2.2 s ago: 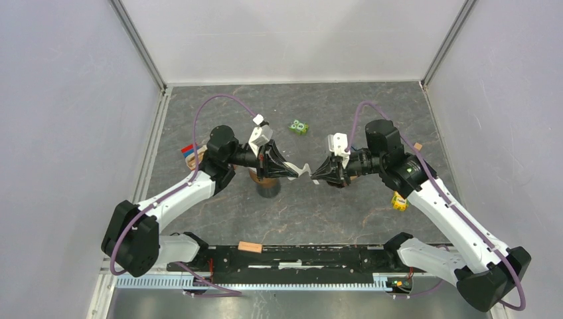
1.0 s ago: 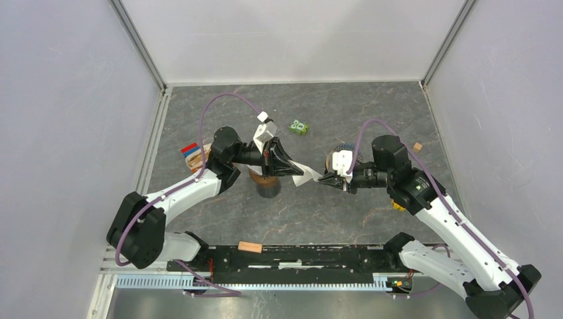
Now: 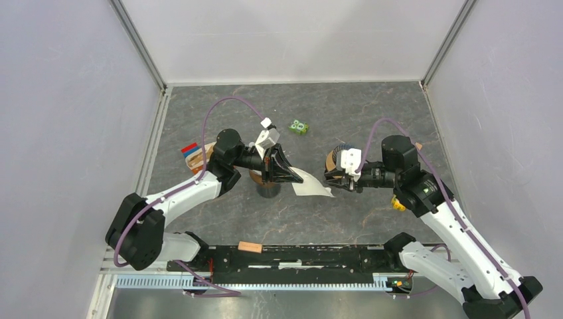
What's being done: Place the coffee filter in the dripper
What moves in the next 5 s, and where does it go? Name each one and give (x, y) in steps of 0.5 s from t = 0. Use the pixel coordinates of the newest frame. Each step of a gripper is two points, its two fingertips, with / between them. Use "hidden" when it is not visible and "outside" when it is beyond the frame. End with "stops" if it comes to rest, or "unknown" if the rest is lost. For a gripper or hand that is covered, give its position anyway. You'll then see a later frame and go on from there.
white paper coffee filter: (309, 184) (307, 184) (304, 191) (304, 192) stops
robot's left gripper: (303, 179)/(303, 179) (301, 180)/(301, 180) (298, 187)/(298, 187) (298, 187)/(298, 187) (298, 187)/(298, 187) (298, 187)/(298, 187) (298, 186)/(298, 186) (297, 188)/(297, 188) (296, 189)/(296, 189) stops
robot's right gripper: (324, 181)/(324, 175) (331, 187)/(331, 179) (326, 201)/(324, 189) (324, 203)/(322, 194) (322, 202)/(320, 194) (321, 201)/(320, 197) (320, 199)/(320, 199) (322, 198)/(322, 198) (322, 197)/(322, 197) (321, 192)/(321, 192) (321, 192)/(321, 192)

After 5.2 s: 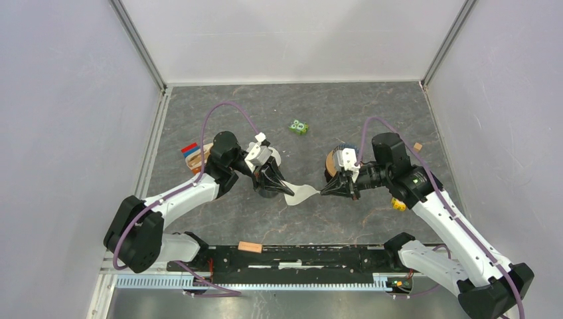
robot's right gripper: (320, 192)/(320, 192) (320, 186)/(320, 186) (320, 185)/(320, 185) (320, 186)/(320, 185) (319, 188)/(319, 186) (318, 189)/(317, 187) (321, 189)/(321, 186) (323, 191)/(322, 188) (326, 200)/(324, 193) (323, 206)/(321, 199) (322, 204)/(320, 199)

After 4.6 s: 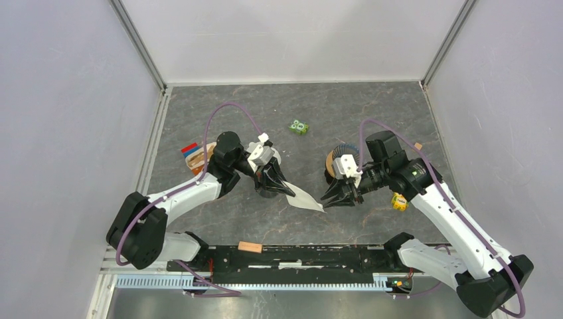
white paper coffee filter: (303, 198) (303, 198) (303, 198) (302, 196) (301, 195) (301, 194) (302, 194) (298, 198) (281, 184) (228, 140) (195, 130)
robot's left gripper: (296, 194)/(296, 194) (296, 194)/(296, 194) (296, 193)/(296, 193) (296, 192)/(296, 192) (296, 193)/(296, 193) (296, 193)/(296, 193) (295, 195)/(295, 195) (295, 198)/(295, 198) (285, 185)/(285, 185) (219, 135)/(219, 135) (188, 130)/(188, 130)
robot's right gripper: (323, 205)/(321, 199) (322, 205)/(320, 199) (323, 207)/(321, 201) (321, 203)/(321, 202) (321, 203)/(321, 203) (320, 205)/(320, 205) (319, 196)/(319, 196) (318, 188)/(318, 188) (320, 179)/(320, 179) (323, 182)/(323, 182) (324, 185)/(324, 185)

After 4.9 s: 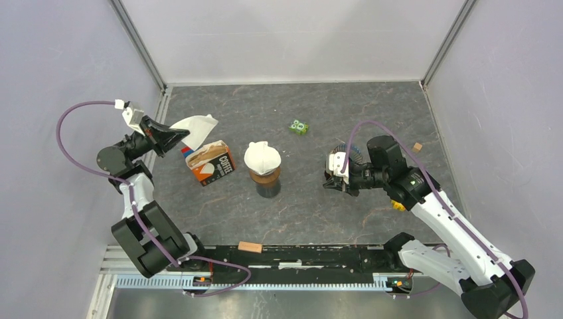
white paper coffee filter: (194, 130) (196, 130) (196, 134) (196, 138) (196, 143) (197, 145) (198, 147) (199, 151) (199, 154) (197, 152) (196, 158)
robot's left gripper: (188, 130)/(188, 130) (188, 129)/(188, 129) (205, 100)/(205, 100) (194, 132)/(194, 132) (194, 141)/(194, 141) (198, 142)/(198, 142) (199, 143)/(199, 143) (202, 154)/(202, 154) (197, 152)/(200, 158) (191, 133)/(200, 147) (204, 129)/(211, 144)

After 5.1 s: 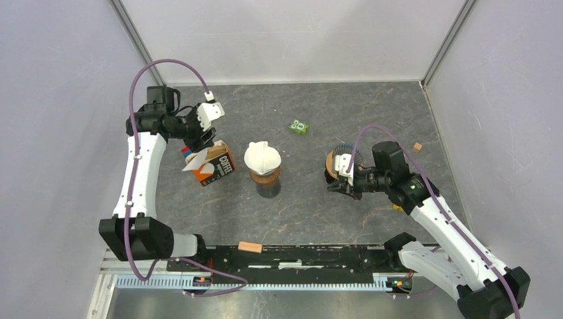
robot's left gripper: (207, 130)/(213, 144) (217, 136)/(220, 144) (220, 142)/(222, 146) (219, 144)/(220, 148) (219, 148)/(221, 152) (220, 148)/(221, 150) (221, 147)/(221, 147) (220, 145)/(222, 150) (220, 147)/(221, 152) (219, 150)/(221, 156) (220, 153)/(220, 153)

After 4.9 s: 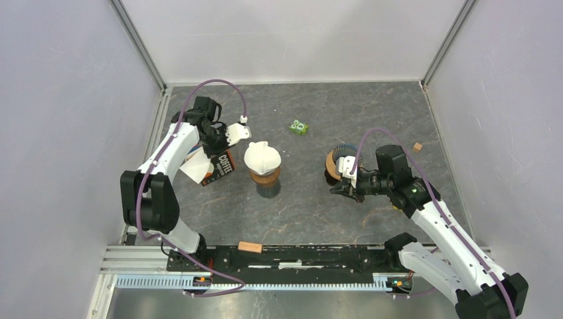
white paper coffee filter: (196, 167) (210, 178) (224, 192) (228, 201) stops
robot's left gripper: (220, 154)/(220, 154) (220, 145)/(220, 145) (218, 141)/(218, 141) (217, 137)/(219, 143) (216, 144)/(218, 149) (215, 150)/(215, 150) (213, 144)/(213, 144) (207, 139)/(207, 139) (208, 143)/(208, 145) (204, 147)/(207, 156) (199, 152)/(201, 158)

